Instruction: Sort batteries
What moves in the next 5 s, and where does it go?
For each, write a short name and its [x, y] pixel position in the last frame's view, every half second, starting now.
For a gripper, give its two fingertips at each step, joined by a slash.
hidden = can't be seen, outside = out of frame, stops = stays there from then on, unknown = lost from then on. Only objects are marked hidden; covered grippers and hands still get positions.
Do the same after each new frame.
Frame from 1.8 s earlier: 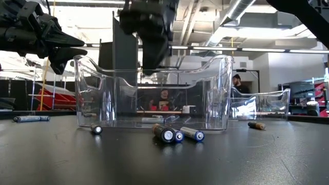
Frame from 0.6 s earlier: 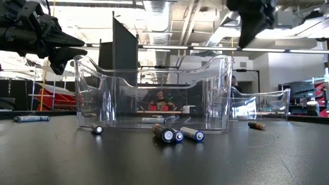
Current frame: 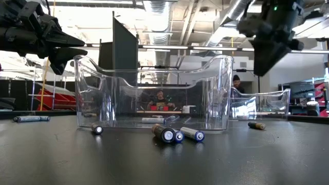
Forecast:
black and copper battery: [257, 126] [257, 126] [257, 126] [257, 126] [257, 126] [260, 124] [267, 118] [275, 112] [252, 81] [229, 50] [234, 74]
right gripper: [255, 74]/[261, 76] [268, 92]/[275, 94] [272, 95]/[282, 98] [268, 109]/[281, 114] [255, 119]/[265, 123] [254, 124]/[261, 127] [263, 118]/[269, 120] [272, 112]/[277, 114] [251, 81]/[255, 82] [229, 50]/[233, 51] [233, 74]/[236, 74]

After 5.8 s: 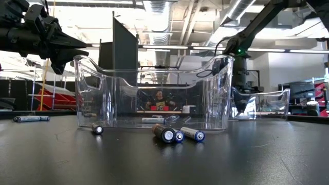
left gripper: [87, 45]/[89, 53] [87, 45]/[89, 53] [87, 46]/[87, 54] [88, 48]/[83, 54] [96, 40]/[93, 45] [115, 29]/[113, 35] [142, 32]/[138, 37] [152, 49]/[149, 52] [153, 61]/[150, 63] [150, 72]/[147, 74] [156, 89]/[153, 90]
right gripper: [239, 112]/[242, 112] [238, 111]/[244, 111] [238, 90]/[244, 92] [238, 57]/[244, 59] [245, 52]/[249, 57] [250, 54]/[254, 62] [251, 57]/[255, 64] [252, 60]/[256, 68] [252, 64]/[256, 72] [250, 69]/[256, 76] [249, 74]/[255, 80]

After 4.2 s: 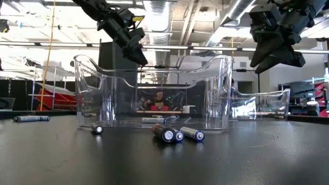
left gripper: [148, 63]/[144, 65] [151, 78]/[149, 80] [160, 97]/[157, 98] [164, 106]/[159, 106] [166, 107]/[161, 107] [168, 108]/[163, 107] [171, 108]/[164, 108] [173, 109]/[165, 108] [175, 113]/[166, 113] [174, 115]/[166, 116] [172, 116]/[166, 117]
right gripper: [251, 66]/[256, 73] [250, 71]/[256, 78] [249, 75]/[255, 81] [244, 72]/[250, 79] [243, 72]/[249, 79] [244, 72]/[249, 79] [245, 72]/[250, 79] stops

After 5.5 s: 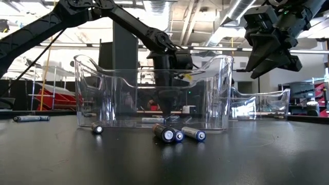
left gripper: [169, 117]/[166, 117] [169, 118]/[166, 118] [169, 117]/[167, 117] [171, 112]/[168, 112] [173, 105]/[169, 105] [174, 103]/[170, 103] [174, 102]/[170, 102] [175, 103]/[171, 103] [171, 107]/[168, 107] [169, 115]/[167, 115] [166, 116]/[164, 116]
right gripper: [246, 71]/[252, 78] [246, 71]/[252, 78] [246, 71]/[252, 78] [246, 71]/[252, 78] [246, 71]/[252, 78] [246, 71]/[252, 78] [246, 71]/[251, 78] [246, 71]/[251, 78] [246, 71]/[251, 78] [243, 68]/[248, 76] [240, 67]/[245, 74]

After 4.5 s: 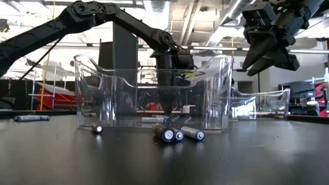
silver and blue battery: [164, 117] [164, 117] [163, 117] [163, 117] [162, 114] [164, 80] [166, 35] [169, 41] [166, 61] [163, 82] [160, 102]
left gripper: [169, 115]/[167, 115] [166, 116]/[164, 116] [163, 117]/[161, 117] [164, 117]/[162, 117] [163, 114]/[161, 114] [168, 78]/[165, 78] [168, 34]/[165, 34] [173, 39]/[170, 40] [169, 59]/[166, 60] [166, 79]/[162, 81] [162, 100]/[158, 101]
right gripper: [243, 68]/[248, 76] [240, 67]/[245, 74] [237, 65]/[243, 73] [237, 65]/[243, 73] [238, 66]/[243, 73] [238, 67]/[243, 73] [238, 67]/[243, 73] [241, 66]/[244, 73] [244, 64]/[247, 72] [247, 62]/[250, 71] [250, 61]/[253, 69]

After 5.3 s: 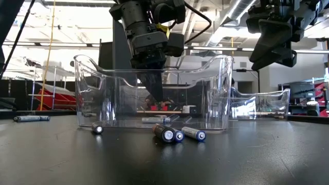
left gripper: [162, 101]/[158, 102] [170, 93]/[166, 94] [192, 50]/[188, 54] [195, 50]/[190, 54] [186, 58]/[182, 61] [168, 66]/[166, 68] [149, 68]/[151, 75] [153, 68]/[151, 69] [160, 94]/[157, 94] [164, 112]/[162, 112] [163, 115]/[161, 115]
right gripper: [250, 61]/[253, 69] [250, 61]/[253, 69] [250, 61]/[253, 69] [250, 61]/[253, 69] [249, 61]/[253, 70] [250, 63]/[255, 72] [251, 68]/[258, 76] [244, 70]/[251, 78] [243, 69]/[250, 76] [243, 68]/[250, 75] [244, 66]/[251, 73]

